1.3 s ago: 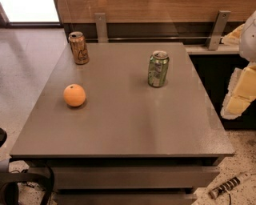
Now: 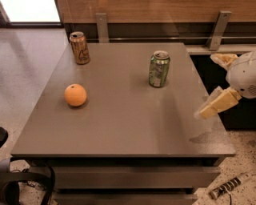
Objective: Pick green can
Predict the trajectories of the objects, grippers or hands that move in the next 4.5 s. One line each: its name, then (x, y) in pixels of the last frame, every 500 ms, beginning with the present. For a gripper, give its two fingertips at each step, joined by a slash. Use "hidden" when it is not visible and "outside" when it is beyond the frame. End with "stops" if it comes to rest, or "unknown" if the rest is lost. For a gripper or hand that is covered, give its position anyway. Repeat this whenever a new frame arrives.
robot gripper: (196, 116)/(211, 57) (182, 100)/(206, 46) (177, 96)/(204, 43) (173, 92)/(200, 43) (162, 81)/(187, 42) (153, 78)/(177, 45) (148, 79)/(171, 50) (149, 71)/(163, 54) (149, 68)/(159, 56) (148, 68)/(158, 56)

